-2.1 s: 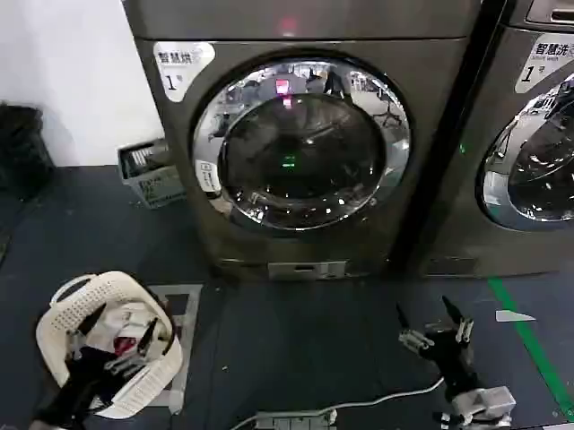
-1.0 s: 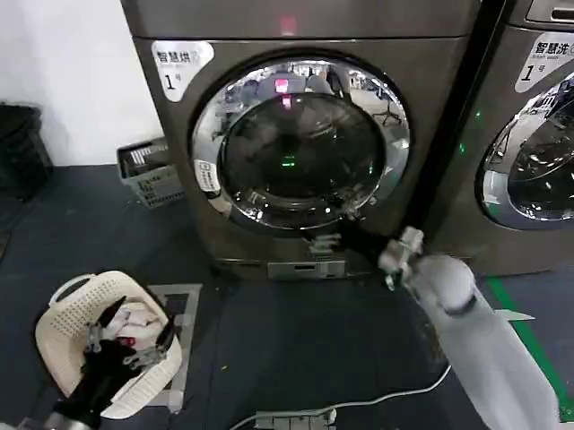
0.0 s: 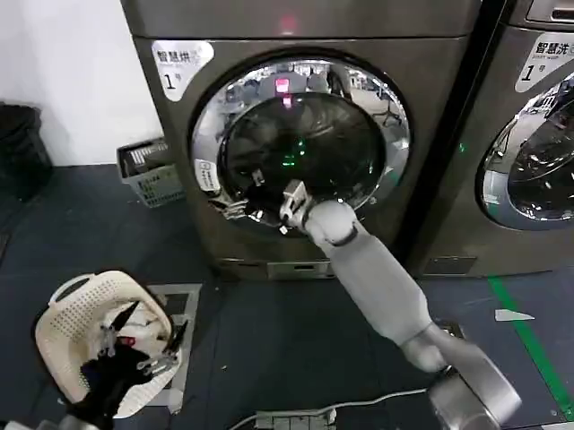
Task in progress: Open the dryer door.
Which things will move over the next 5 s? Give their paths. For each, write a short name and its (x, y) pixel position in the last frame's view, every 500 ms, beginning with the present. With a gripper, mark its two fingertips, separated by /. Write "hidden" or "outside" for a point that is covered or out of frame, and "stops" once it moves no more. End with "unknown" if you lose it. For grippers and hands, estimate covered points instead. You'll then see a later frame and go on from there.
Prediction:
round chrome-rimmed dryer door: (301, 144) (301, 147) (300, 158) (304, 176) (315, 192) (327, 204) (355, 219) (387, 235) (462, 246) (489, 245) (502, 234)
left gripper: (139, 301)/(187, 320) (143, 302)/(190, 322) (140, 290)/(184, 308) (143, 257)/(182, 275) (173, 230)/(201, 251) (219, 224)/(245, 249) (267, 234)/(290, 264) (314, 246)/(335, 281) (359, 255)/(378, 295) (406, 245)/(429, 289) (438, 233)/(463, 275)
right gripper: (208, 201)/(234, 170) (196, 212)/(221, 177) (202, 240)/(220, 193) (226, 286)/(235, 227) (257, 329)/(265, 265) (335, 331)/(337, 268) outside outside outside outside outside

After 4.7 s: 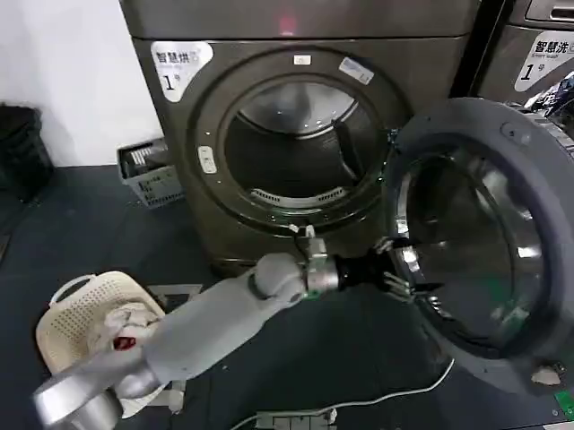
round chrome-rimmed dryer door: (495, 241) (507, 230) (514, 212) (516, 197) (516, 192) stops
left gripper: (420, 241)/(444, 285) (450, 228)/(476, 269) (480, 216)/(512, 257) (466, 205)/(495, 244) (462, 199)/(491, 237) (464, 195)/(493, 231) (428, 209)/(454, 252) (393, 223)/(415, 272) (278, 260)/(293, 317) (190, 291)/(194, 347) (128, 301)/(121, 350)

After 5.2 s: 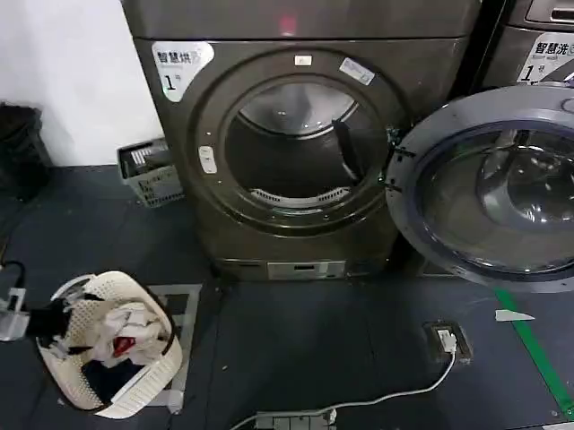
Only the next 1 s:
left gripper: (105, 299)/(93, 348) (89, 279)/(72, 348) (86, 298)/(69, 351)

